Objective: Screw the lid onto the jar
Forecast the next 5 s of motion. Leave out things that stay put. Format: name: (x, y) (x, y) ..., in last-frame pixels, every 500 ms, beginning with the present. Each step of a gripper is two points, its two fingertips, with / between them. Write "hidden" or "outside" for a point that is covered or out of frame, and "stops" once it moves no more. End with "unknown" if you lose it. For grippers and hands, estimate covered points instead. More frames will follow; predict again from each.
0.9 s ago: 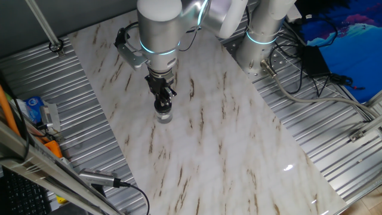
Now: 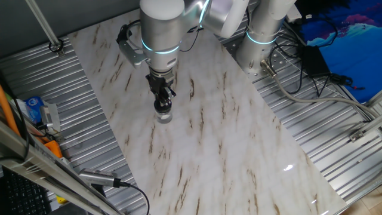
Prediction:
gripper: (163, 104)/(159, 99) (166, 105)/(156, 97) (167, 103)/(155, 98) (168, 101)/(155, 98) (168, 101)/(155, 98) (168, 101)/(155, 98) (168, 101)/(155, 98) (167, 97)/(160, 96) stops

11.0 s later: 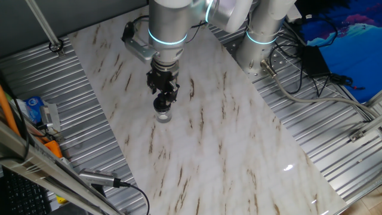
gripper: (167, 103)/(156, 94) (169, 100)/(154, 96) (169, 97)/(154, 98) (170, 95)/(155, 100) (167, 96)/(157, 100) (165, 97)/(159, 99) (165, 98)/(159, 99) stops

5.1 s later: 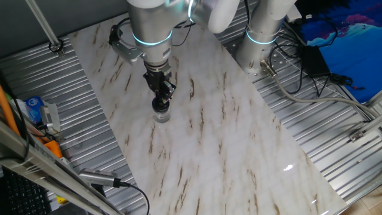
gripper: (164, 100)/(160, 97) (168, 101)/(156, 95) (167, 99)/(157, 97) (165, 98)/(158, 97) (165, 97)/(159, 97) (165, 98)/(159, 97) (165, 98)/(159, 97) (165, 98)/(159, 97) (169, 97)/(156, 96) (173, 97)/(152, 96) (172, 96)/(155, 94)

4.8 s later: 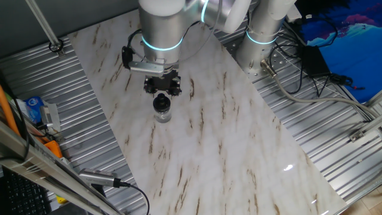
gripper: (172, 97)/(154, 96) (172, 96)/(154, 94) (175, 93)/(153, 95) (173, 93)/(155, 95) (173, 94)/(156, 96) (171, 96)/(154, 99) (170, 96)/(154, 99) (169, 97)/(153, 100) (170, 98)/(154, 101) (169, 99)/(155, 101) (165, 101)/(158, 101)

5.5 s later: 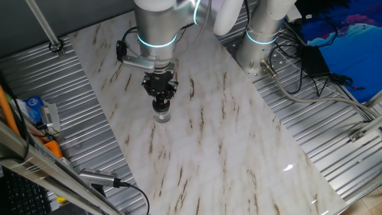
gripper: (164, 101)/(158, 100) (164, 101)/(159, 98) (164, 101)/(160, 97) (163, 102)/(160, 97) (166, 105)/(157, 92) (170, 103)/(153, 92) (172, 98)/(151, 97) (172, 94)/(152, 102) (168, 94)/(157, 104) (168, 92)/(158, 104) (168, 95)/(159, 101)

